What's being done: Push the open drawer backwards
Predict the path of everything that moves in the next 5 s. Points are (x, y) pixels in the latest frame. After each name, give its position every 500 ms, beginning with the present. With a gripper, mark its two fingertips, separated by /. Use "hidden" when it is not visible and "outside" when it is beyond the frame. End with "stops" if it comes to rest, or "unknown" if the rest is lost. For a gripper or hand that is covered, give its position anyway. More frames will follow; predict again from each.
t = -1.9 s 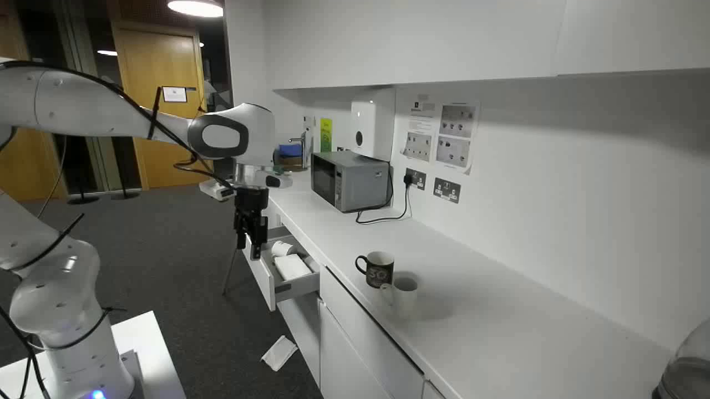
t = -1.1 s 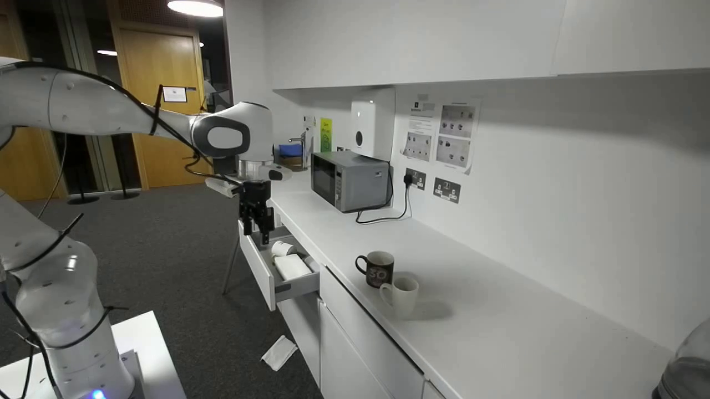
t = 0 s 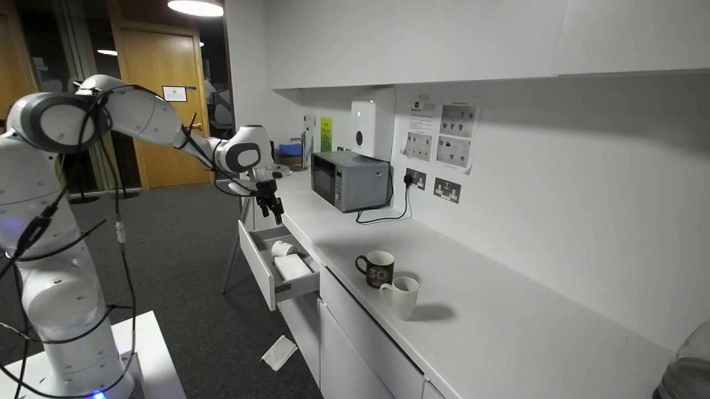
gripper: (280, 224)/(268, 217) (277, 239)/(267, 232) (279, 245)/(272, 235) (278, 244)/(272, 235) (273, 246)/(266, 237) (256, 254)/(250, 244) (247, 260)/(244, 248) (249, 265)/(247, 255) (253, 269)/(249, 259) (261, 267)/(253, 259) (269, 262)/(261, 253)

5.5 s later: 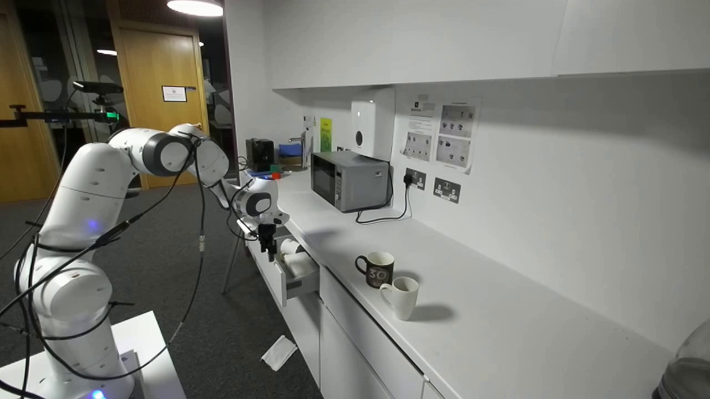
white drawer: (291, 262) (291, 262) (292, 261) (296, 260) (300, 259) (306, 259) (310, 258) stops
gripper: (272, 261)/(264, 252) (263, 263)/(256, 254) (269, 267)/(262, 257) (275, 263)/(268, 253) (280, 261)/(273, 252) (288, 257)/(280, 249) (293, 252)/(285, 244) (294, 254)/(286, 246) (291, 260)/(282, 253) (291, 264)/(283, 256) (296, 259)/(289, 253)

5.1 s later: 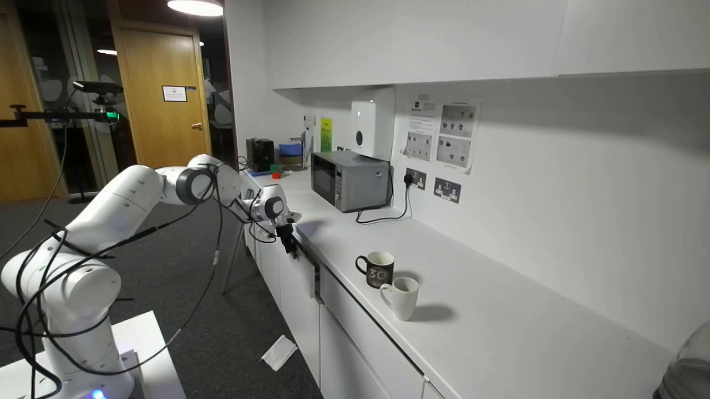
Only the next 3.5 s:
gripper: (296, 258)/(290, 252) (296, 256)/(290, 251) (301, 254)/(295, 249) (306, 254)/(300, 249) (296, 257)/(290, 251) (263, 260)/(259, 252) (234, 265)/(229, 256) (225, 267)/(220, 258)

